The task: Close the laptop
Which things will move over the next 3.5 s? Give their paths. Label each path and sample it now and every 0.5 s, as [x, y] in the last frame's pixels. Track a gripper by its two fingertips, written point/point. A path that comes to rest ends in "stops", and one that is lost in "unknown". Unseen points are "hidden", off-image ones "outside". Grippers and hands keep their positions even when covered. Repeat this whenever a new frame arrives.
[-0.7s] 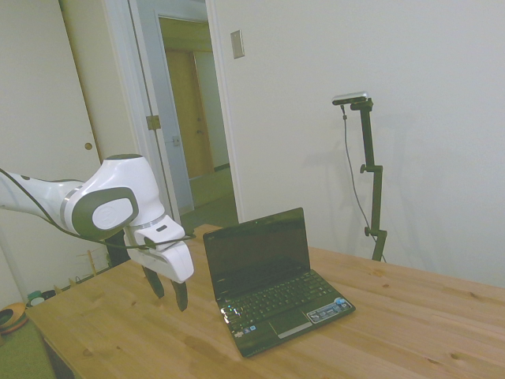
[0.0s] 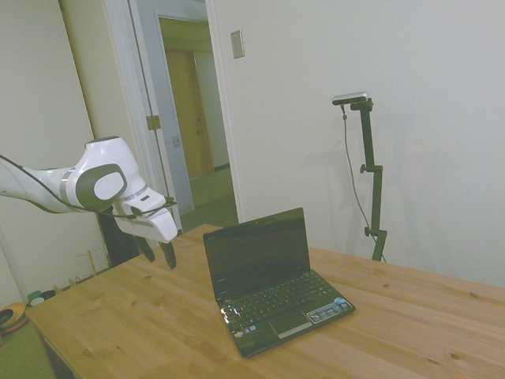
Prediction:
black laptop: [271, 281] [271, 281] [271, 281] [271, 281] [273, 285] [278, 294] [282, 304] [285, 310]
gripper: [173, 264]/[154, 258] [206, 233]/[190, 227] [236, 218]/[220, 212] [252, 217]/[237, 210] [253, 220]/[244, 215] [247, 246]/[245, 245] [261, 298]/[261, 298] [269, 320]/[269, 320]

